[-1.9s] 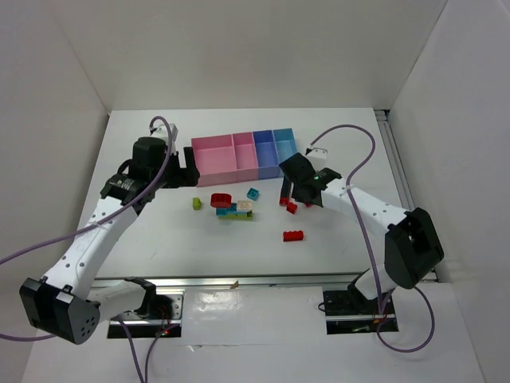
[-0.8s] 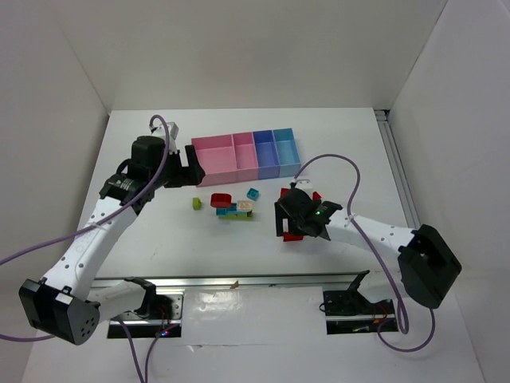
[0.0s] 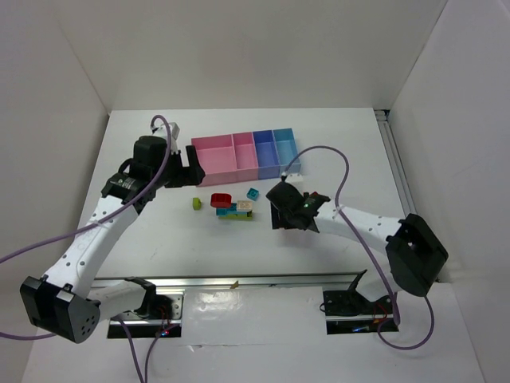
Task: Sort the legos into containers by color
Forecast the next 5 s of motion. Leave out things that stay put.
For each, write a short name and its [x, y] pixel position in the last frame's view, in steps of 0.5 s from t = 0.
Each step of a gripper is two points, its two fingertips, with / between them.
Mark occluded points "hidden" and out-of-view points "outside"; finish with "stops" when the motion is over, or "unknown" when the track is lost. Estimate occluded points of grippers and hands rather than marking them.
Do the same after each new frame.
red rectangular brick: [312, 199] [312, 199] [312, 199] [312, 199] [312, 199] hidden hidden [283, 143] stops
robot's left gripper: [177, 174]/[203, 172] [171, 179]/[197, 175] [169, 182]/[196, 178] [163, 180]/[191, 176] stops
robot's right gripper: [278, 221]/[298, 219] [283, 151]/[302, 153] [278, 140]/[302, 143] [307, 179]/[330, 191] [304, 197]/[322, 208] [309, 193]/[317, 198] [285, 139]/[294, 142] [288, 150]/[309, 155] [285, 207]/[309, 210] [284, 209]/[303, 212] [287, 205]/[298, 207]

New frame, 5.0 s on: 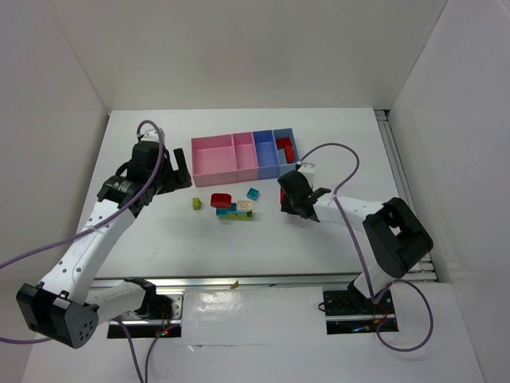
red rectangular brick: [284, 196] [284, 196] [284, 196] [284, 196] [284, 196] hidden hidden [282, 151] stops
robot's left gripper: [161, 182]/[188, 176] [162, 182]/[189, 176] [162, 182]/[189, 177] [162, 182]/[190, 177] [165, 182]/[192, 177] [171, 183]/[197, 179] [180, 188]/[205, 186] [196, 195]/[221, 196] [206, 195]/[230, 199] [211, 195]/[231, 198] [213, 197]/[230, 199]
robot's right gripper: [287, 205]/[298, 207] [286, 149]/[297, 152] [285, 144]/[304, 149] [278, 192]/[302, 194] [280, 196]/[290, 196] [289, 165]/[299, 166] [283, 145]/[300, 146] [286, 149]/[310, 153] [296, 167]/[322, 173] [297, 172]/[323, 177] [297, 174]/[323, 180]

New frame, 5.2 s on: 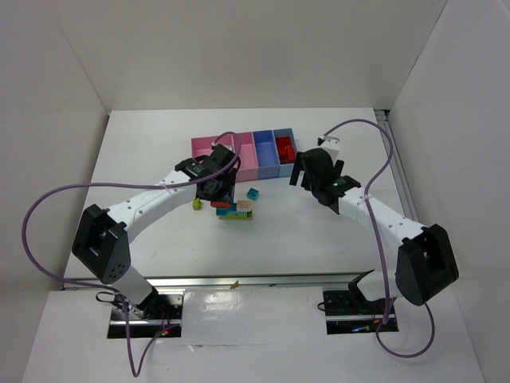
red rounded brick: [221, 200] [221, 200] [221, 200] [222, 200] [222, 200] [221, 199] [219, 194] [216, 180] [223, 168] stops
teal rounded brick: [222, 209] [222, 209] [222, 208] [222, 209] [222, 209] [221, 208] [221, 203] [222, 188] [233, 175] [240, 177] [240, 178]
long lime green brick: [235, 215] [235, 215] [236, 214] [237, 215] [237, 215] [236, 213] [237, 211] [244, 206] stops
long teal brick: [237, 209] [237, 210] [238, 208] [238, 209] [238, 209] [238, 207] [238, 205] [245, 201] stops
beige square brick: [245, 206] [244, 207] [245, 205] [245, 206] [245, 206] [246, 204] [246, 202] [252, 200] stops
robot's left gripper: [213, 197]/[229, 199] [216, 199]/[226, 199] [217, 197]/[226, 198] [217, 198]/[226, 199] [218, 198]/[228, 199] [217, 197]/[226, 198] [214, 192]/[224, 192] [210, 179]/[219, 178] [224, 164]/[229, 164] [226, 166]/[228, 167] [225, 168]/[226, 170]
robot's right gripper: [297, 176]/[323, 181] [294, 179]/[319, 184] [257, 206]/[278, 205] [241, 210]/[258, 211] [240, 207]/[249, 208] [242, 204]/[248, 206] [242, 202]/[249, 204] [248, 205]/[270, 207] [244, 182]/[263, 178] [240, 181]/[249, 175] [239, 182]/[239, 180]

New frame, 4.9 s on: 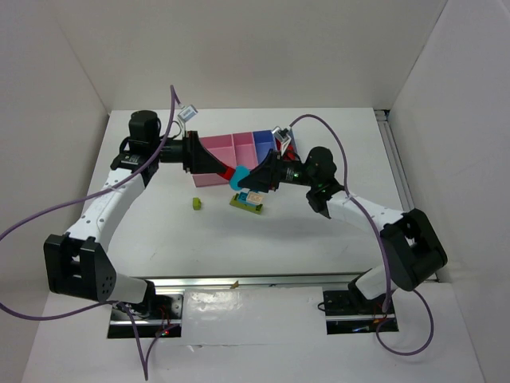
red rounded brick: [226, 172] [219, 167] [205, 148] [200, 130] [205, 129] [257, 126] [283, 139] [284, 147] stops
teal rounded brick: [239, 178] [245, 180] [267, 162] [235, 148] [222, 155] stops
robot's left gripper: [225, 167]/[226, 169] [217, 164]/[219, 165] [203, 148]/[208, 146] [196, 129]/[202, 127] [201, 130]/[208, 128] [250, 125]/[256, 123] [280, 140]/[285, 137] [283, 139]/[294, 132] [234, 154]/[252, 152] [185, 203]/[206, 197] [190, 205]/[200, 202]
robot's right gripper: [239, 182]/[240, 179] [244, 184]/[247, 182] [266, 166]/[274, 166] [233, 151]/[241, 151] [221, 150]/[240, 149] [308, 134]/[331, 144] [327, 153]/[351, 166] [328, 156]/[352, 169] [323, 157]/[347, 170] [314, 160]/[338, 170] [313, 159]/[337, 170]

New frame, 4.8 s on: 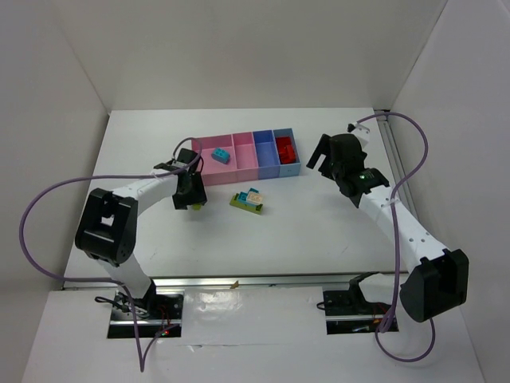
small lime green brick: [197, 203] [198, 203] [249, 154] [248, 151] [243, 149] [239, 147] stops
long lime green brick: [246, 205] [246, 205] [246, 205] [246, 205] [246, 205] [246, 205] [246, 205] [246, 205] [248, 197] [252, 170] [244, 172]
long teal brick: [248, 199] [248, 199] [248, 199] [248, 199] [248, 199] [248, 199] [248, 199] [248, 199] [250, 192] [258, 165] [253, 167]
beige square brick: [254, 199] [254, 199] [254, 199] [254, 199] [254, 199] [254, 199] [254, 199] [254, 199] hidden [266, 168] [262, 169]
robot's left gripper: [187, 207]/[202, 203] [196, 202]/[201, 201] [247, 150]/[253, 149] [246, 153]/[251, 152] [237, 152]/[255, 149] [198, 126]/[218, 120] [169, 147]/[188, 139] [171, 147]/[189, 139] [174, 147]/[192, 140] [202, 170]/[215, 166] [238, 173]/[246, 176]
robot's right gripper: [313, 159]/[337, 170] [313, 159]/[337, 169] [315, 151]/[339, 162] [317, 147]/[342, 158] [311, 148]/[336, 157] [246, 195]/[266, 181] [245, 204]/[260, 188] [249, 205]/[258, 195] [250, 202]/[256, 195] [263, 172]/[269, 168] [258, 171]/[262, 169]

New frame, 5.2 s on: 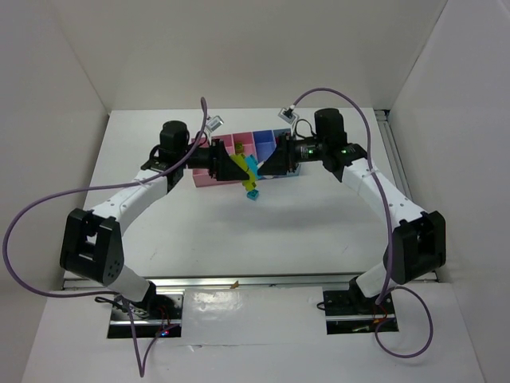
long lime green brick: [243, 172] [243, 175] [228, 171] [215, 160] [211, 160] [213, 161] [221, 163] [226, 164] [225, 164] [210, 165] [184, 164]
long teal brick: [253, 167] [253, 170] [237, 165] [222, 153] [218, 153] [220, 154] [230, 158] [235, 159] [236, 157] [247, 141] [222, 143]
robot's left gripper: [244, 171]/[248, 176] [247, 174]/[247, 177] [230, 171]/[231, 172] [211, 157]/[215, 155] [209, 162]/[213, 160] [211, 162]/[215, 160] [221, 164]/[223, 163] [227, 165]/[228, 165] [226, 165]/[228, 165] [209, 167]/[212, 165] [181, 167]/[187, 163]
robot's right gripper: [257, 172]/[260, 170] [258, 175]/[260, 173] [264, 169]/[267, 167] [261, 138]/[269, 139] [263, 145]/[278, 146] [255, 149]/[272, 149] [242, 148]/[249, 142] [232, 162]/[233, 156] [233, 159]/[234, 158] [245, 142]/[251, 142] [217, 146]/[225, 145]

